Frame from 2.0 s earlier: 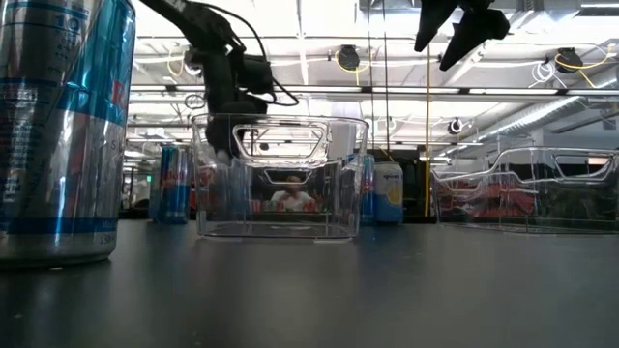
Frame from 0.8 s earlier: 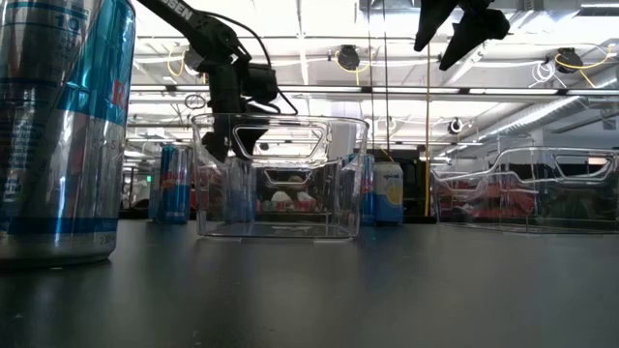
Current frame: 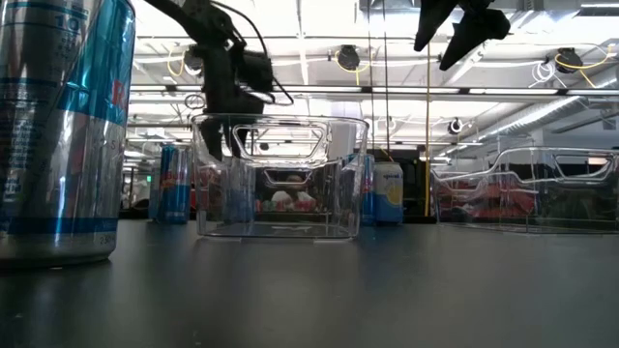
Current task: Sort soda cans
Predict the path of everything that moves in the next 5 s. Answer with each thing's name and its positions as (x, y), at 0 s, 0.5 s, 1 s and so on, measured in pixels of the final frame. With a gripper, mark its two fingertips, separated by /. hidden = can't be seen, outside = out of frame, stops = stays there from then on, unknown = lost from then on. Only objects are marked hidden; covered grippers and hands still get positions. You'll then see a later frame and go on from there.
robot's left gripper: (220, 159)/(240, 153) (192, 99)/(212, 82) (162, 55)/(179, 19) (131, 39)/outside (141, 42)/outside (136, 43)/outside (120, 90)/(76, 49) (103, 103)/(65, 76) (123, 91)/(94, 66) (177, 101)/(164, 90) (190, 125)/(182, 117)

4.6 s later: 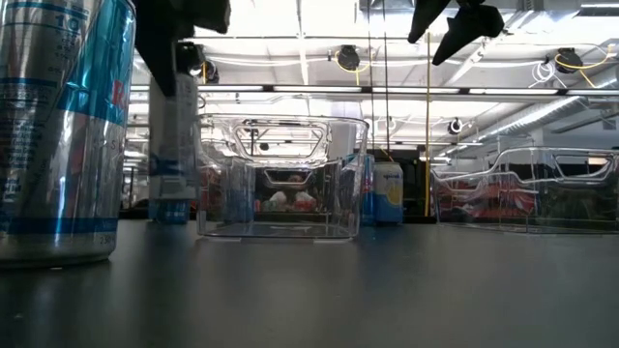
tall white can: (174, 136) (180, 150) (186, 164) (187, 166) (187, 174) stops
robot's left gripper: (184, 106)/(173, 97) (190, 131)/(184, 123) (192, 134)/(191, 127) (192, 134)/(191, 128) (187, 140)/(189, 134) (192, 120)/(195, 113) (144, 85)/(155, 70) (137, 59)/(122, 26) (106, 83)/(84, 51) stops
robot's right gripper: (410, 45)/(433, 65) (410, 45)/(433, 65) (410, 45)/(433, 66) (410, 45)/(433, 66) (410, 45)/(433, 66) (410, 44)/(434, 65) outside/(386, 31) outside outside/(230, 17) outside/(199, 5) outside/(154, 58)

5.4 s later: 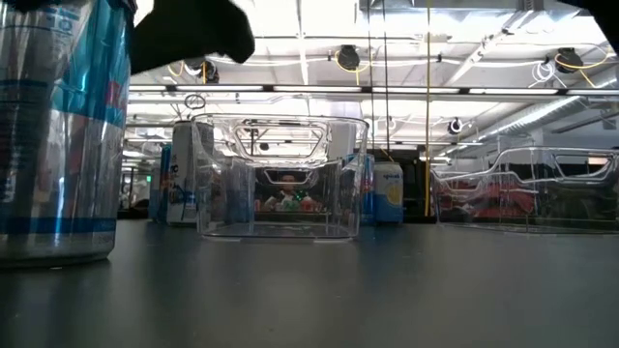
light blue and silver Red Bull can: (52, 127) (71, 126) (241, 110) (412, 94) (547, 99) (597, 101) (593, 105) (587, 115) (591, 121) (599, 119) (580, 76)
robot's left gripper: (107, 87)/(83, 56) (107, 87)/(82, 56) (107, 86)/(83, 56) (108, 86)/(84, 55) (124, 77)/(103, 44) (126, 76)/(106, 43) (143, 65)/(125, 29) (150, 60)/(133, 23) stops
robot's right gripper: (22, 4)/(116, 75) (54, 33)/(116, 81) (181, 27)/(228, 75) (366, 30)/(399, 52) (505, 6)/(547, 33) (558, 32)/(592, 51) (560, 40)/(582, 58) (552, 70)/(567, 88) (553, 56)/(563, 82) (568, 60)/(573, 84) (553, 8)/(553, 35)

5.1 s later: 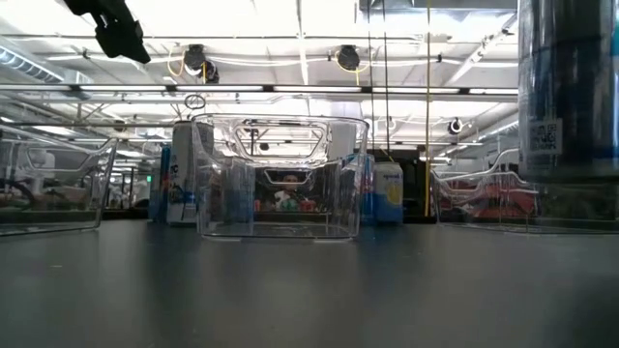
light blue and silver Red Bull can: (575, 66) (593, 116) (609, 126) (607, 126) (613, 124) (597, 134) stops
robot's left gripper: (148, 61)/(130, 24) (148, 61)/(130, 23) (148, 61)/(130, 24) (148, 61)/(130, 24) (149, 61)/(130, 24) (150, 60)/(132, 22) (146, 63)/(138, 23) (82, 98)/(78, 76) (45, 137)/(29, 132) (74, 138)/(49, 133) (85, 151)/(61, 150)
robot's right gripper: outside/(552, 30) (568, 40)/(560, 73) (588, 45)/(577, 80) (592, 42)/(575, 81) outside/(579, 44) outside outside outside outside outside outside/(385, 3)

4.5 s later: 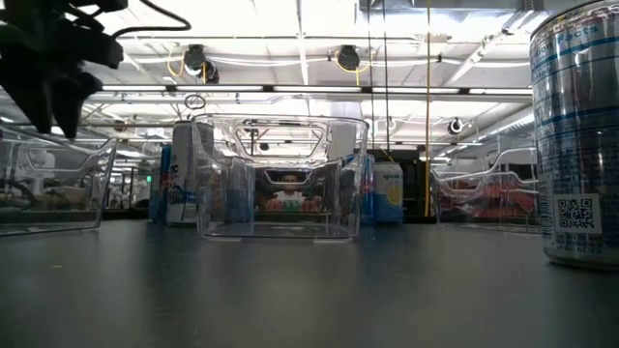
clear plastic bin: (280, 178) (280, 178) (280, 178) (280, 178) (280, 178) (309, 179) (338, 180) (344, 180) stops
clear plastic bin: (34, 182) (34, 182) (40, 179) (57, 172) (73, 164) (96, 162) (119, 160) stops
robot's left gripper: (74, 138)/(49, 133) (85, 151)/(61, 150) (84, 167)/(82, 168) (146, 165)/(146, 165) (185, 172)/(185, 172) (218, 170)/(218, 170) (226, 168)/(225, 168) (218, 167)/(215, 168) (203, 109)/(198, 107) (143, 51)/(137, 40) (133, 35)/(124, 17)
robot's right gripper: outside outside/(385, 3) outside/(386, 0) outside outside outside outside outside outside/(388, 1) (349, 18)/(394, 43) (376, 118)/(408, 123)

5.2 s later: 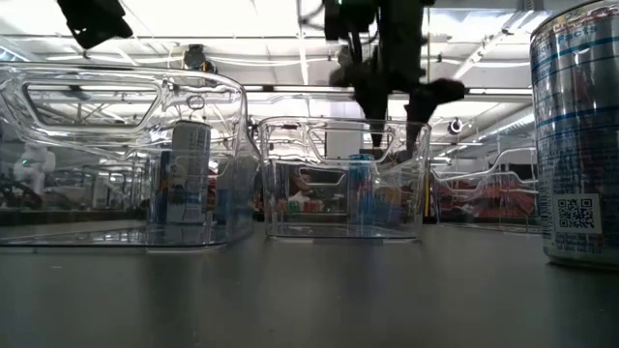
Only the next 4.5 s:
clear plastic bin: (344, 180) (350, 180) (374, 175) (367, 170) (365, 169) (370, 168) (369, 168) (365, 167) stops
robot's left gripper: (130, 38)/(122, 19) (137, 34)/(132, 15) (137, 37)/(132, 19) (126, 30)/(118, 11) (102, 16)/outside (99, 13)/outside (97, 17)/outside (98, 16)/outside (109, 11)/outside (110, 8)/outside
robot's right gripper: (378, 147)/(408, 150) (383, 188)/(409, 191) (396, 189)/(397, 189) (404, 187)/(404, 187) (412, 187)/(412, 187) (411, 187)/(412, 187) (399, 163)/(409, 165) (443, 111)/(459, 113) (505, 117)/(519, 118) (521, 149)/(534, 151)

